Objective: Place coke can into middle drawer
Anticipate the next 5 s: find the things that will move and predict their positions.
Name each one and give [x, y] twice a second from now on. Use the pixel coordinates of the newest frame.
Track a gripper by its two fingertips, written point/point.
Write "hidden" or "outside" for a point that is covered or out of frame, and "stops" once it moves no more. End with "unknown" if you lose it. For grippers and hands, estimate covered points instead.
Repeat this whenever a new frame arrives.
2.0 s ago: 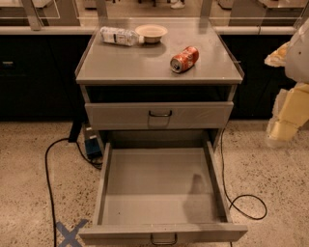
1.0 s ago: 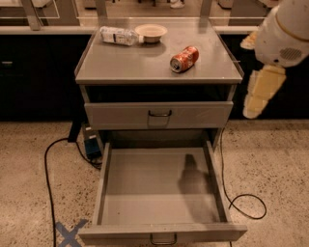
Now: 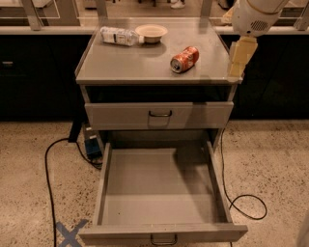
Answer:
robot gripper: [232, 80]/[222, 20] [225, 78]/[215, 19] [217, 76]/[209, 17] [198, 74]/[190, 18] [190, 73]/[181, 18] [189, 73]/[179, 20] [189, 73]/[179, 23] [192, 74]/[179, 26] [193, 76]/[179, 30] [192, 77]/[178, 32] [191, 78]/[177, 34]

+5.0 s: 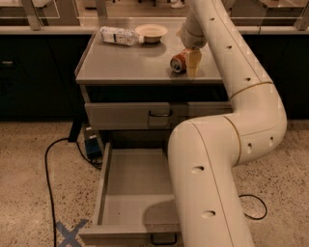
red coke can: [184, 60] [184, 60] [184, 60] [184, 60] [186, 61] [189, 62] [191, 63] [193, 63] [194, 63] [191, 52] [184, 45]
robot gripper: [191, 78]/[177, 34] [192, 80]/[176, 36] [193, 81]/[176, 39] [193, 83]/[176, 42] [192, 83]/[177, 48] [191, 82]/[178, 54] [191, 82]/[180, 57] [190, 81]/[180, 58] [190, 81]/[181, 58] [185, 69]/[177, 48] [176, 59]/[170, 38]

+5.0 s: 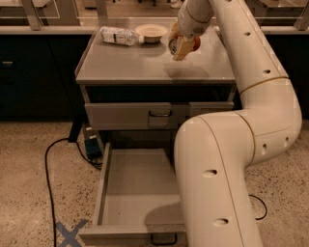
red coke can: [184, 45] [185, 39] [184, 39] [180, 55] [176, 71] [170, 90] [160, 115] [157, 136] [157, 164] [159, 187] [162, 193]
robot gripper: [176, 59]/[170, 38] [175, 53]/[169, 31] [174, 53]/[168, 31] [169, 70]/[163, 45] [163, 87]/[158, 59] [157, 108]/[152, 79] [150, 134]/[142, 108] [147, 154]/[140, 128] [148, 181]/[142, 156] [150, 202]/[144, 178] [151, 207]/[146, 184]

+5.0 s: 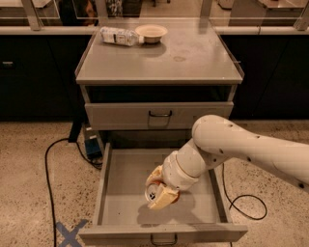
red coke can: [162, 193] [161, 187] [160, 180] [164, 183] [166, 187] [167, 191] [168, 196] [169, 190] [170, 185] [170, 181] [170, 182]
robot gripper: [151, 207]/[146, 184] [150, 199]/[147, 178] [149, 189]/[149, 170] [154, 188]/[155, 172] [156, 190]/[158, 175] [158, 193]/[160, 179] [159, 197]/[162, 182] [160, 191]/[164, 177] [162, 185]/[167, 172] [163, 181]/[168, 169] [162, 181]/[167, 169]

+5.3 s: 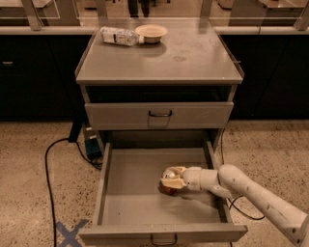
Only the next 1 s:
robot gripper: [162, 181]/[167, 170] [162, 184]/[170, 168] [162, 193]/[177, 163]

